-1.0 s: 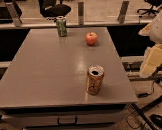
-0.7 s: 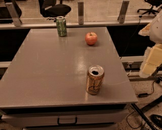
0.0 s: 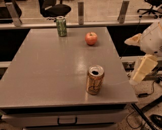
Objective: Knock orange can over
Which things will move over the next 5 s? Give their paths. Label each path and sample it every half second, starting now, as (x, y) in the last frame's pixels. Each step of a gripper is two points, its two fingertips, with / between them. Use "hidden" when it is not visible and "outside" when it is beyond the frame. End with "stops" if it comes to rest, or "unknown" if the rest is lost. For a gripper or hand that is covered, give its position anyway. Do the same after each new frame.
orange can: (95, 80) (95, 80) (95, 80) (95, 80) (95, 80) (93, 76) (94, 70) (93, 66) (91, 66) (88, 67) (85, 68)
robot gripper: (125, 42)/(132, 83) (113, 50)/(121, 91) (103, 55)/(111, 98) (96, 59)/(103, 97) (90, 64)/(93, 92) (88, 66)/(89, 85) (89, 61)/(90, 78) (89, 58)/(90, 74) (88, 60)/(88, 74) (85, 62)/(86, 76) (83, 62)/(83, 76)

